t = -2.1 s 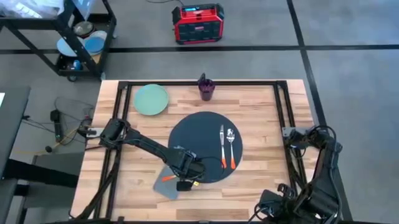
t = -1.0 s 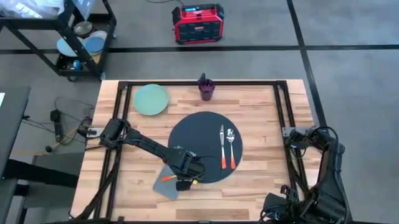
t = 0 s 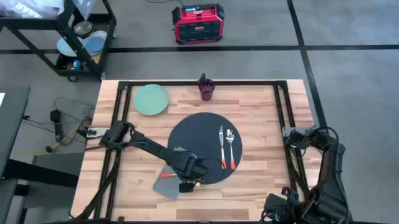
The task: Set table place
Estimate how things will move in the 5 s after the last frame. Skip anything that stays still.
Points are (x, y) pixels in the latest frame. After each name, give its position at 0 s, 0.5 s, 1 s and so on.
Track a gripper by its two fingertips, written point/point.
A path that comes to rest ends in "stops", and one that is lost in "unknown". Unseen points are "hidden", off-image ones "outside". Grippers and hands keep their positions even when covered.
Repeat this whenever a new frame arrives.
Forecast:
fork with orange handle: (180, 175) (182, 175) (185, 176) (187, 180) (188, 181) (188, 181) (189, 181) (189, 181) (190, 181) stops
gray folded napkin: (175, 174) (177, 175) (179, 177) (180, 179) stops
left gripper: (180, 177)/(180, 172) (182, 177)/(183, 172) (185, 179)/(186, 174) (187, 182)/(188, 177) (190, 183)/(190, 178) (192, 182)/(193, 177) (195, 181)/(195, 176) (197, 181)/(197, 176) (199, 179)/(199, 174) (201, 176)/(200, 172) (202, 175)/(201, 171)

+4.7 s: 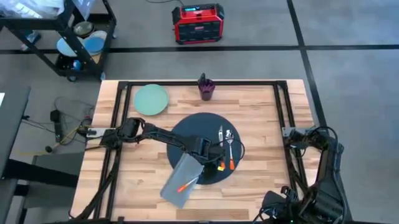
fork with orange handle: (193, 180) (193, 180) (193, 180) (194, 182) (193, 185) (191, 188) (180, 185) (181, 182) stops
left gripper: (202, 175)/(201, 171) (202, 175)/(201, 171) (202, 176)/(201, 172) (202, 177)/(200, 174) (201, 178)/(198, 175) (198, 181)/(195, 179) (188, 178)/(185, 175) (186, 169)/(189, 162) (181, 181)/(186, 173) (186, 187)/(181, 180) (188, 192)/(176, 185)

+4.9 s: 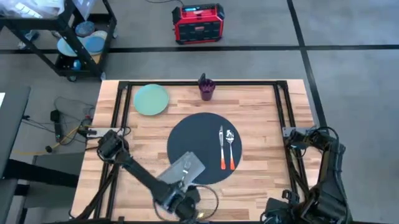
left gripper: (189, 192)/(176, 185) (186, 191)/(173, 185) (184, 191)/(170, 184) (177, 186)/(163, 179) (175, 180)/(163, 175) (181, 175)/(168, 170) (186, 170)/(173, 166) (184, 161)/(170, 163) (176, 170)/(162, 172) (179, 169)/(165, 169) (182, 167)/(167, 165)
right gripper: (283, 192)/(287, 192) (287, 194)/(291, 193) (290, 196)/(295, 195) (296, 197)/(301, 197) (299, 198)/(304, 197) (299, 199)/(304, 198) (299, 200)/(304, 199) (308, 203)/(312, 202) (308, 203)/(312, 202) (304, 204)/(308, 203) (300, 205)/(304, 204)

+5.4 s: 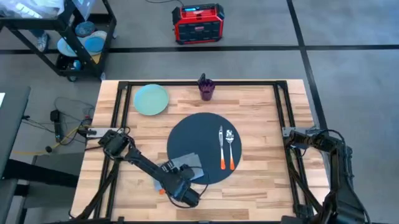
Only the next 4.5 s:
fork with orange handle: (176, 180) (176, 180) (175, 180) (174, 179) (174, 176) (177, 172) (178, 170) (177, 171) stops
left gripper: (185, 166)/(169, 162) (186, 167)/(171, 163) (186, 168)/(172, 164) (188, 170)/(174, 163) (189, 169)/(177, 160) (188, 167)/(177, 155) stops

